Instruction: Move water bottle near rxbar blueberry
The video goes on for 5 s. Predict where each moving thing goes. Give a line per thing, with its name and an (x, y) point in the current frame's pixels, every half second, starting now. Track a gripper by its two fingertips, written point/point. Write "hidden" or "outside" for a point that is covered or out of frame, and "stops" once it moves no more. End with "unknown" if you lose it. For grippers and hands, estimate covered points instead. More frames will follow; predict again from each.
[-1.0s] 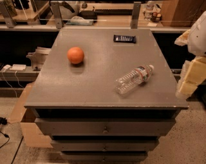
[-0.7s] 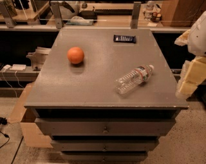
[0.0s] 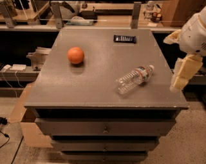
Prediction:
clear plastic water bottle: (134, 79) (134, 79) (134, 79) (134, 79) (134, 79) (135, 73) (137, 68) (139, 61) (139, 54) (140, 43) (137, 37)
robot gripper: (164, 41)/(173, 90) (147, 47)/(164, 91) (130, 52)/(155, 91) (131, 59)/(152, 90) (136, 68)/(145, 82) (139, 64)/(147, 77) (143, 60)/(150, 73) (145, 55)/(151, 68) (145, 49)/(148, 61) (145, 40)/(147, 50) (143, 35)/(144, 44)

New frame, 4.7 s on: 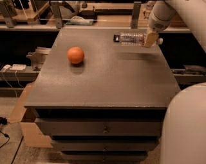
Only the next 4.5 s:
clear plastic water bottle: (140, 40) (136, 35) (135, 36) (134, 39) (133, 42) (133, 41) stops
robot gripper: (145, 37)/(146, 47) (142, 33)/(143, 43) (140, 34)/(140, 43) (138, 37)/(139, 46) (137, 40)/(137, 49) (138, 39)/(138, 48) (138, 36)/(137, 52) (138, 33)/(137, 55) (143, 33)/(140, 55) (148, 33)/(143, 55)

